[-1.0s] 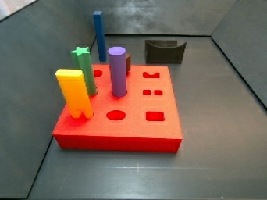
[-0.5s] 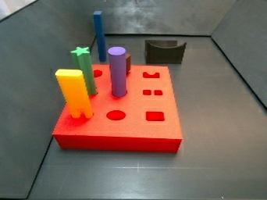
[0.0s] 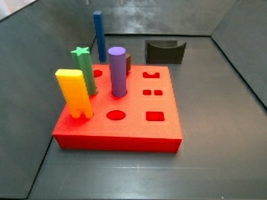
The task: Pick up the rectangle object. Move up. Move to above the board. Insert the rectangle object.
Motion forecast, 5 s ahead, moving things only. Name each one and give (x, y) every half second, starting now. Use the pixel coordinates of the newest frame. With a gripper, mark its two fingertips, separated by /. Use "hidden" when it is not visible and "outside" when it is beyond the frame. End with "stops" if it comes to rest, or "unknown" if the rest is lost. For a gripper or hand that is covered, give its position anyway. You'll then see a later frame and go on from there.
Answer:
blue rectangular peg: (100, 36) (100, 36) (100, 36) (99, 37) (100, 35) (100, 28) (100, 22) (102, 12) (104, 0) hidden (102, 0)
gripper: (119, 5)/(91, 5) (117, 17)/(89, 18) (115, 27)/(88, 27) (106, 27)/(94, 27) (106, 27)/(94, 26) (107, 27)/(95, 27) (106, 12)/(93, 12) outside outside outside outside

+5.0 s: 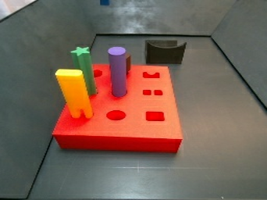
blue rectangular peg: (102, 0) (108, 0) (118, 0) (119, 0) (127, 0) (139, 0) (148, 5) (160, 18) (176, 45) (171, 59) (167, 68)
gripper: outside outside outside outside outside outside outside outside (189, 32)/(179, 23) (182, 51)/(176, 40) (176, 70)/(172, 58)

